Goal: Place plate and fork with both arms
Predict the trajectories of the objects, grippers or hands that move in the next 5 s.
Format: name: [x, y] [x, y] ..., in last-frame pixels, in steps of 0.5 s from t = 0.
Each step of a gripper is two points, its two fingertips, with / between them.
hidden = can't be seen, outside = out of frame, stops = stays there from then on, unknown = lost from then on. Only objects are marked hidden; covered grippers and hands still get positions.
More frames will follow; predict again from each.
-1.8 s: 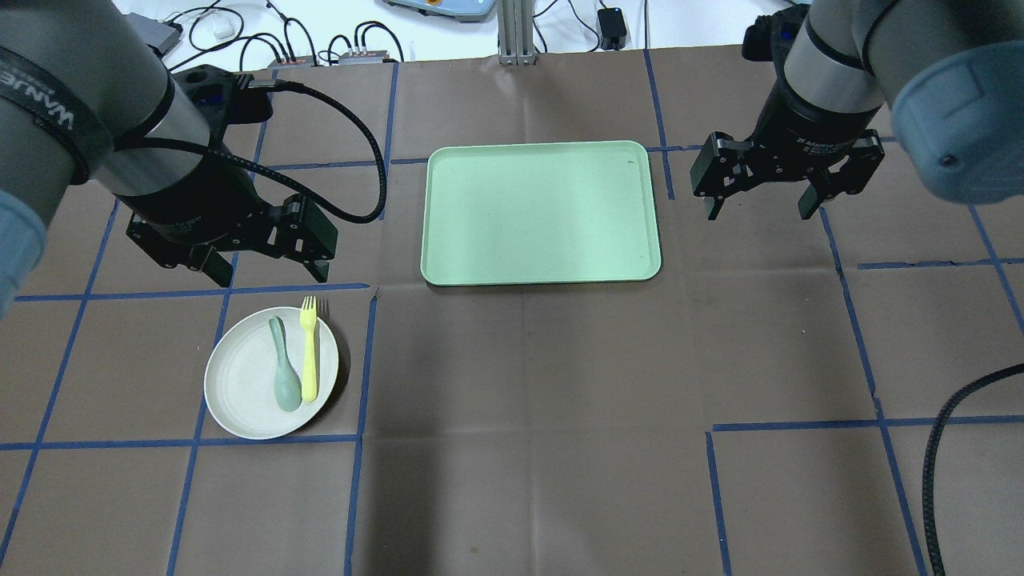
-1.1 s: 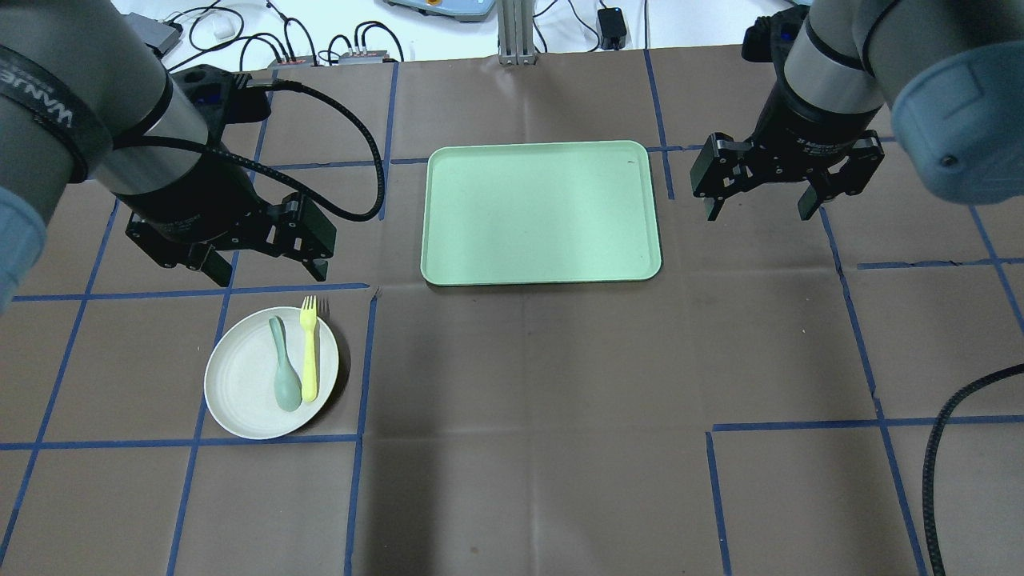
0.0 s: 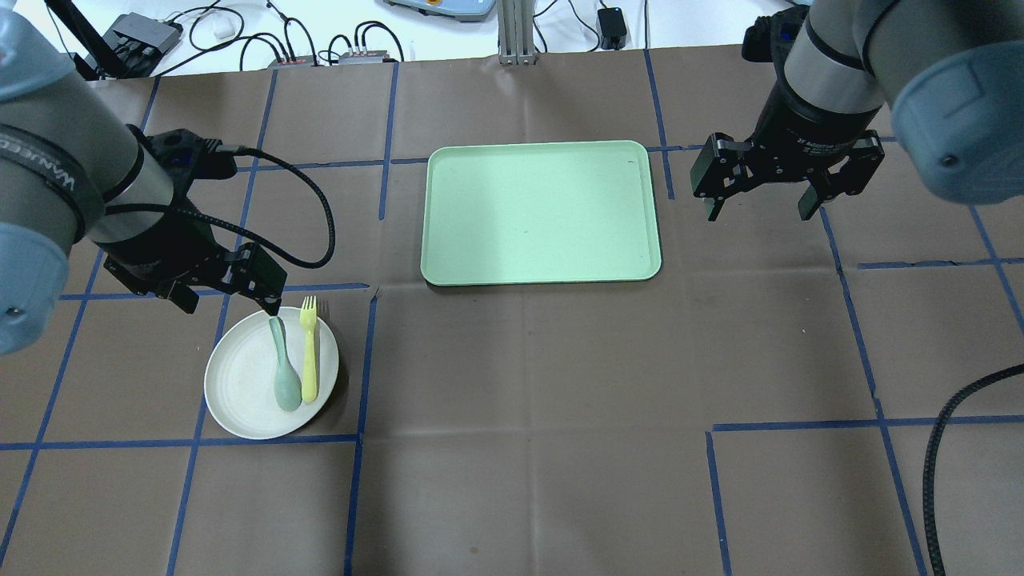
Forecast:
white round plate: [272, 373] [272, 373] [272, 373] [272, 373] [272, 373] [273, 365] [275, 351] [301, 322] [370, 260] [454, 221] [488, 214]
yellow fork: [309, 349] [309, 349] [309, 349] [309, 349] [309, 349] [309, 343] [307, 324] [330, 286] [398, 230] [481, 197] [515, 192]
grey-green spoon: [285, 365] [285, 365] [285, 365] [285, 365] [285, 365] [285, 360] [290, 345] [319, 311] [387, 254] [467, 217] [500, 211]
robot's left gripper: [198, 306]/[273, 307] [171, 325]/[234, 326] [165, 340]/[216, 340] [182, 346]/[225, 344] [196, 350]/[230, 348] [216, 354]/[222, 354] [217, 350]/[219, 350] [229, 318]/[231, 318] [309, 248]/[311, 248] [398, 200]/[399, 200] [454, 190]/[456, 191]

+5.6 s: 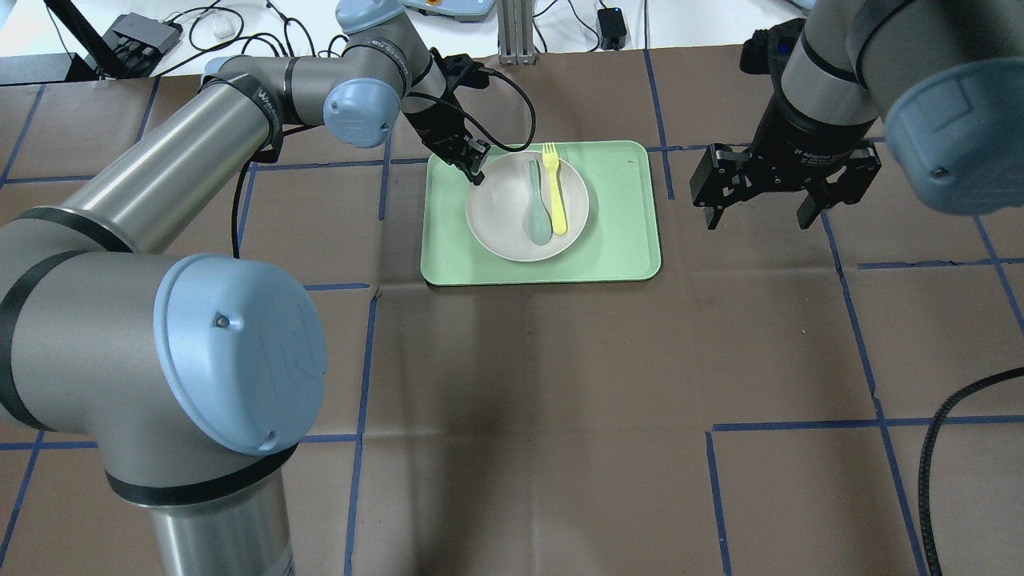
robot's left gripper: [475, 180]/[477, 181] [473, 178]/[476, 179] [459, 170]/[484, 178] [394, 152]/[440, 165] [287, 174]/[351, 187] [248, 268]/[328, 278] [239, 308]/[323, 315] [226, 301]/[313, 304] [229, 291]/[316, 292] [235, 291]/[320, 292] [236, 308]/[320, 310]
robot's right gripper: [714, 221]/[798, 221] [714, 221]/[798, 221] [714, 221]/[798, 221] [714, 221]/[798, 221] [713, 220]/[797, 220] [712, 214]/[796, 214] [685, 192]/[764, 191] [620, 156]/[692, 152] [557, 141]/[621, 136] [544, 146]/[602, 143] [545, 163]/[583, 161]

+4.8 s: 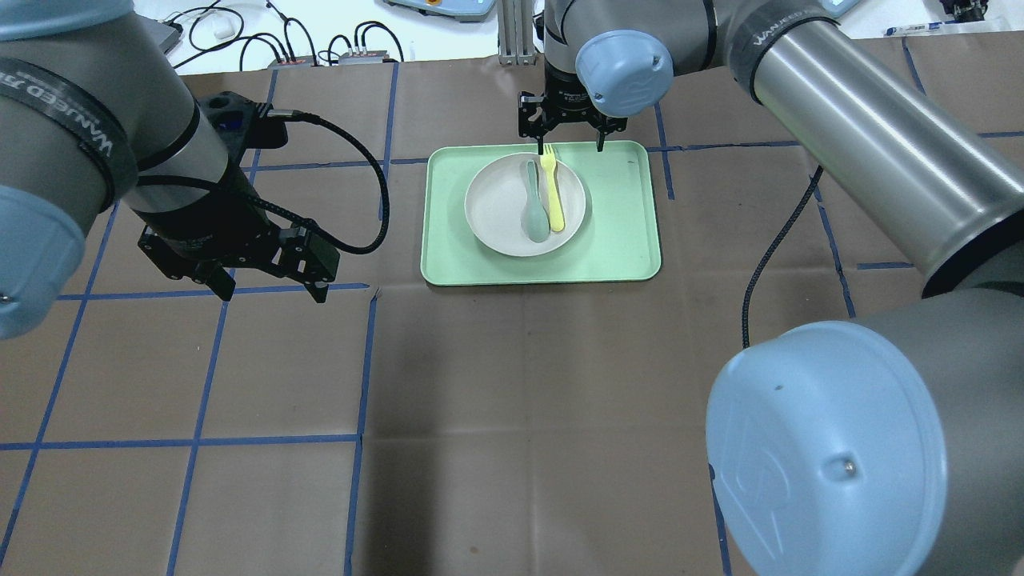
yellow fork: [552, 189] [552, 189] [552, 189] [552, 189] [552, 189] [552, 189] [554, 188] [555, 186] [554, 182] [557, 173] [586, 178]
robot's left gripper: [235, 300]/[320, 302] [239, 310]/[323, 312] [226, 295]/[310, 295] [202, 278]/[287, 278] [201, 277]/[286, 277] [202, 277]/[288, 277] [204, 281]/[289, 281] stops
robot's right gripper: [545, 155]/[594, 152] [545, 172]/[577, 169] [550, 181]/[573, 179] [551, 190]/[571, 188] [551, 195]/[571, 193] [551, 198]/[570, 196] [552, 198]/[569, 197] [555, 197]/[566, 196] [553, 193]/[565, 192] [556, 179]/[567, 178] [589, 189]/[601, 189]

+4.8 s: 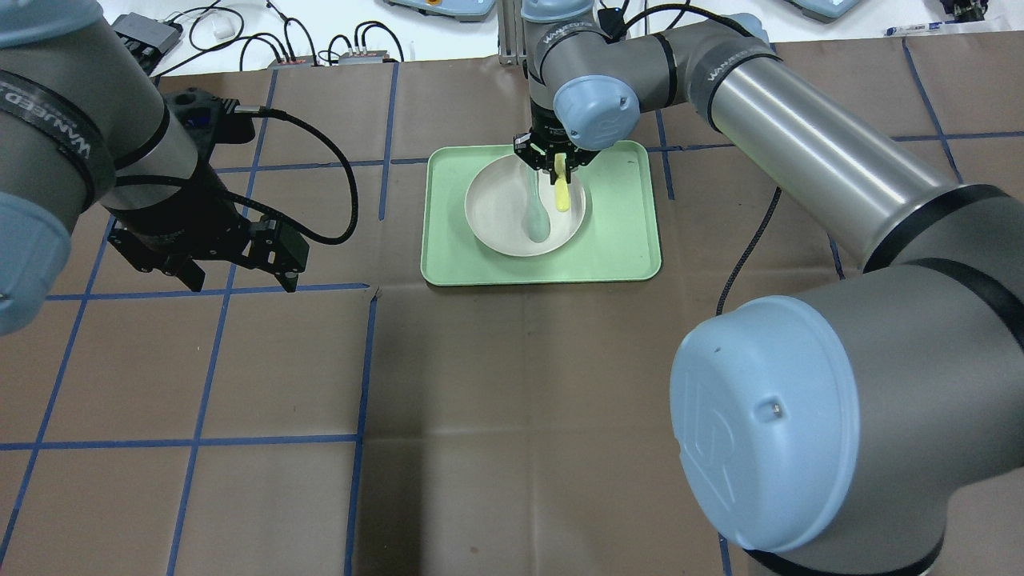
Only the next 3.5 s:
yellow fork: [560, 166] [612, 191] [617, 202] stops
robot's right gripper: [570, 181]/[582, 180] [613, 199]/[625, 199] [615, 208]/[627, 208] [616, 205]/[633, 206] [604, 191]/[657, 192] [627, 182]/[690, 178] [682, 204]/[759, 200] [715, 214]/[803, 211]

